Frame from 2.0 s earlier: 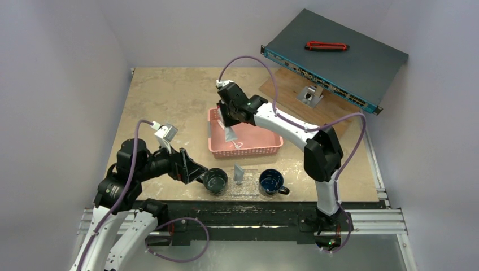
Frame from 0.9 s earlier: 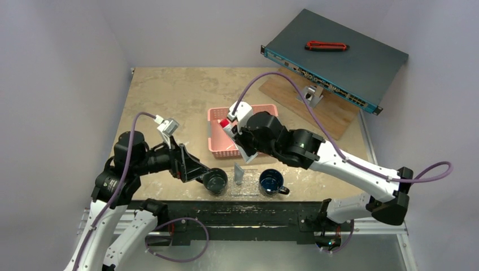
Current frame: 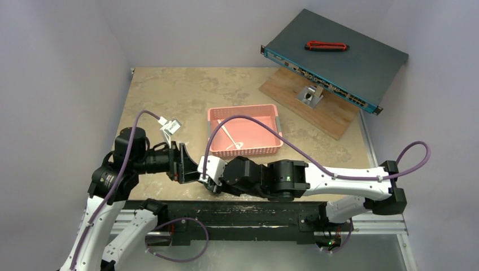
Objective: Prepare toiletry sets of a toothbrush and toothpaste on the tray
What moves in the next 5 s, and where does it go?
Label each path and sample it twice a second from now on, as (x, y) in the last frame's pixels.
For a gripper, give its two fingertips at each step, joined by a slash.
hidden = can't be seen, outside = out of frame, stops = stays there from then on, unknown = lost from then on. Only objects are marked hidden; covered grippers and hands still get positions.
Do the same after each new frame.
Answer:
white toothpaste tube with red cap: hidden hidden hidden hidden hidden (207, 167) (209, 158) (218, 155) (221, 156) (222, 157) (220, 161)
robot's left gripper: (200, 169)/(210, 174) (201, 172)/(208, 175) (203, 172)/(207, 174) (204, 172)/(207, 173) (200, 170)/(204, 172) (193, 164)/(198, 165) (195, 157)/(199, 157) (203, 154)/(206, 155) (210, 153)/(211, 154) (210, 154)/(211, 156) (211, 158)/(213, 162)
robot's right gripper: (220, 178)/(220, 177) (213, 175)/(213, 175) (212, 177)/(212, 176) (212, 176)/(213, 174) (215, 175)/(222, 160) (230, 145)/(245, 135) (236, 148)/(248, 142) (234, 157)/(239, 151) (234, 158)/(235, 154) (234, 158)/(234, 158) (234, 160)/(234, 160)

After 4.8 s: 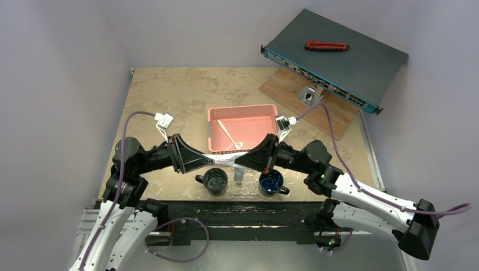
white toothpaste tube with red cap: (222, 159) (217, 165) (212, 171) (212, 172) (224, 169) (245, 170) (263, 172) (260, 170) (255, 170) (252, 172) (249, 174)
robot's left gripper: (211, 157)/(212, 159) (211, 162)/(214, 167) (213, 168)/(214, 173) (213, 170)/(213, 174) (207, 164)/(212, 172) (200, 162)/(209, 172) (199, 163)/(209, 173) stops
robot's right gripper: (235, 159)/(235, 159) (228, 163)/(228, 163) (223, 165)/(223, 165) (223, 166)/(223, 166) (232, 164)/(232, 164) (255, 167)/(255, 167) (269, 167)/(269, 167) (264, 160)/(264, 160) (258, 164)/(258, 164) (255, 165)/(255, 165) (252, 165)/(252, 165)

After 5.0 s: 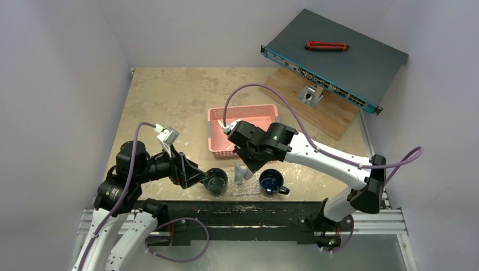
robot's right gripper: (252, 166)/(252, 166) (253, 168)/(253, 168) (252, 170)/(252, 170) (252, 171)/(252, 171) (250, 171)/(254, 168) (246, 158)/(253, 154) (240, 140)/(249, 134) (230, 136)/(239, 131) (226, 136)/(234, 131) stops

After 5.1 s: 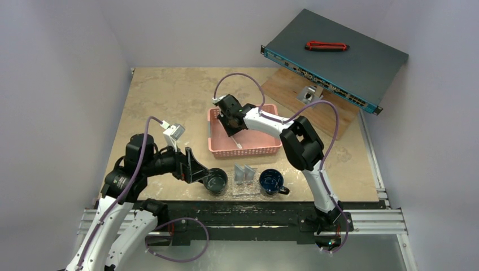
white toothbrush: (230, 133) (231, 132) (232, 126) (233, 124) (233, 135) (232, 146) (230, 161) (228, 174) hidden hidden (224, 180)
robot's left gripper: (198, 164)/(211, 171) (198, 164)/(211, 172) (198, 164)/(211, 172) (198, 164)/(211, 172) (198, 165)/(211, 172) (198, 164)/(210, 171) (203, 167)/(212, 171) (204, 172)/(211, 173) (204, 176)/(209, 177) stops
robot's right gripper: (229, 134)/(231, 133) (232, 134)/(232, 134) (234, 132)/(234, 132) (232, 119)/(232, 119) (225, 122)/(225, 122) (231, 137)/(231, 137) (232, 164)/(232, 164) (228, 176)/(228, 176) (223, 180)/(223, 180) stops

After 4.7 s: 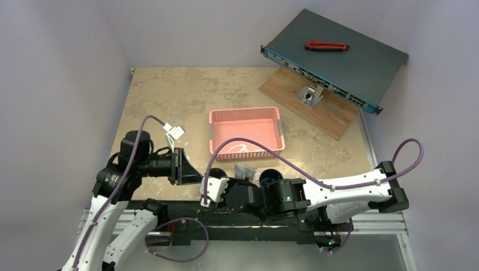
white toothbrush: hidden (224, 180) (225, 175) (229, 166) (230, 166) (229, 170) (228, 174) (229, 178) stops
robot's left gripper: (205, 178)/(206, 179) (206, 178)/(207, 178) (207, 170)/(207, 170) (207, 163)/(207, 163) (206, 163)/(206, 163) (205, 166)/(205, 166) (204, 170)/(203, 170) (203, 174)/(203, 174) (203, 175)/(203, 175) (205, 173)/(204, 174) (203, 169)/(206, 170)
robot's right gripper: (221, 181)/(221, 181) (224, 182)/(226, 175) (242, 178)/(249, 165) (255, 180)/(263, 161) (252, 186)/(259, 166) (250, 188)/(255, 170) (249, 188)/(253, 174) (247, 189)/(249, 180) (247, 185)/(248, 184) (247, 185)/(247, 183) (250, 183)/(251, 182)

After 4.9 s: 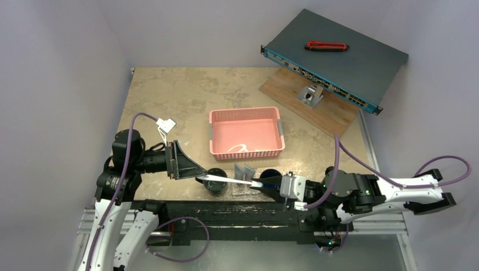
white toothbrush: (231, 180) (242, 185) (261, 192) (266, 188) (263, 186) (259, 187) hidden hidden hidden hidden (257, 195)
robot's left gripper: (203, 169)/(207, 170) (192, 166)/(202, 168) (191, 166)/(201, 168) (191, 164)/(202, 166) (191, 159)/(202, 161) stops
robot's right gripper: (249, 183)/(250, 181) (255, 186)/(256, 185) (268, 192)/(269, 191) (272, 184)/(273, 183) (266, 184)/(267, 183) (264, 185)/(265, 184) (260, 187)/(261, 186) (258, 185)/(259, 185) (257, 185)/(258, 184) (256, 186)/(260, 183) (255, 182)/(263, 177)

